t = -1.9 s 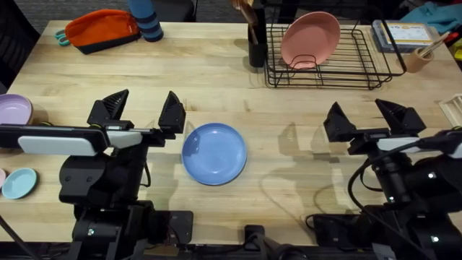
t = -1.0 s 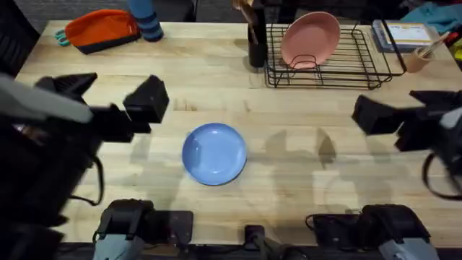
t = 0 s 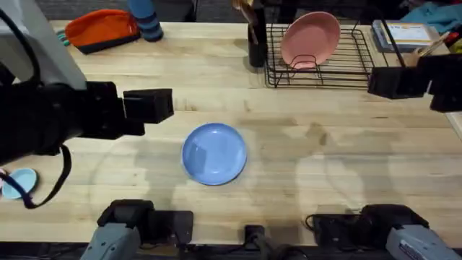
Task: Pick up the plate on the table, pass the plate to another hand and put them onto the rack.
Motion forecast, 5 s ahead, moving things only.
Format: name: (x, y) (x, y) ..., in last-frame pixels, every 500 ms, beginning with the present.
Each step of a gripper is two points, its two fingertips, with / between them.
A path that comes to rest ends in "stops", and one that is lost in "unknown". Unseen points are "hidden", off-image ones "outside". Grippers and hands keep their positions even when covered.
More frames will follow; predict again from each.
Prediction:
blue plate: (214, 154) (214, 154) (214, 154) (214, 154) (214, 154) (214, 154) (214, 152) (227, 136) (250, 110) (266, 93) (269, 89)
left gripper: (128, 105)/(172, 98) (130, 110)/(173, 103) (153, 104)/(187, 100) (180, 109)/(209, 112) (189, 122)/(217, 128) (192, 131)/(218, 139) (196, 133)/(207, 135) (208, 119)/(212, 117) (224, 94)/(229, 93) (235, 79)/(240, 78) (238, 78)/(243, 77)
right gripper: (370, 81)/(414, 88) (370, 81)/(414, 88) (370, 81)/(414, 88) (370, 81)/(414, 88) (370, 81)/(414, 88) (370, 81)/(414, 88) (370, 81)/(414, 88) (370, 81)/(414, 88) (370, 81)/(414, 88) (365, 79)/(408, 87) (353, 75)/(392, 84)

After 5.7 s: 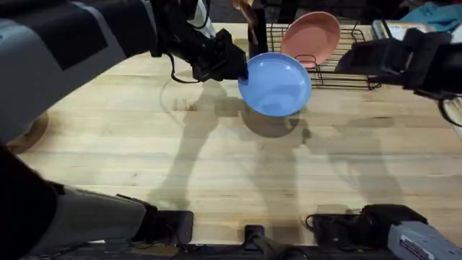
blue plate: (274, 84) (274, 84) (274, 84) (274, 84) (274, 84) (273, 85) (271, 86) (274, 84) (282, 74) (290, 65) (320, 41)
left gripper: (242, 77)/(246, 75) (242, 77)/(246, 75) (242, 77)/(246, 75) (242, 77)/(246, 75) (242, 77)/(246, 75) (240, 78)/(245, 77) (235, 83)/(250, 76) (225, 83)/(255, 69) (210, 74)/(238, 63) (196, 65)/(221, 58) (193, 64)/(217, 57)
right gripper: (336, 69)/(369, 80) (327, 67)/(356, 83) (311, 72)/(339, 87) (290, 77)/(316, 90) (291, 82)/(305, 87) (293, 84)/(299, 86) (294, 84)/(299, 86) (298, 79)/(303, 82) (308, 68)/(312, 70) (318, 57)/(322, 59) (348, 34)/(352, 37)

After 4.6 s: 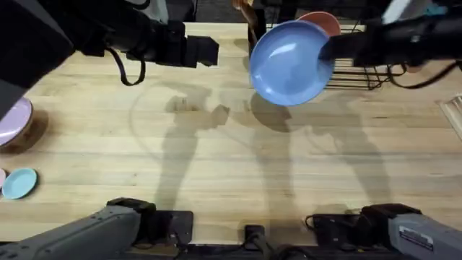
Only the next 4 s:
blue plate: (292, 63) (325, 35) (354, 7) (335, 16) (329, 29) (319, 42) (311, 50) stops
right gripper: (320, 55)/(324, 57) (354, 29)/(358, 31) (381, 3)/(384, 6) (351, 16)/(354, 18) (341, 32)/(344, 34) (330, 45)/(333, 46) (322, 54)/(324, 54) (320, 58)/(323, 54) (319, 60)/(323, 53)

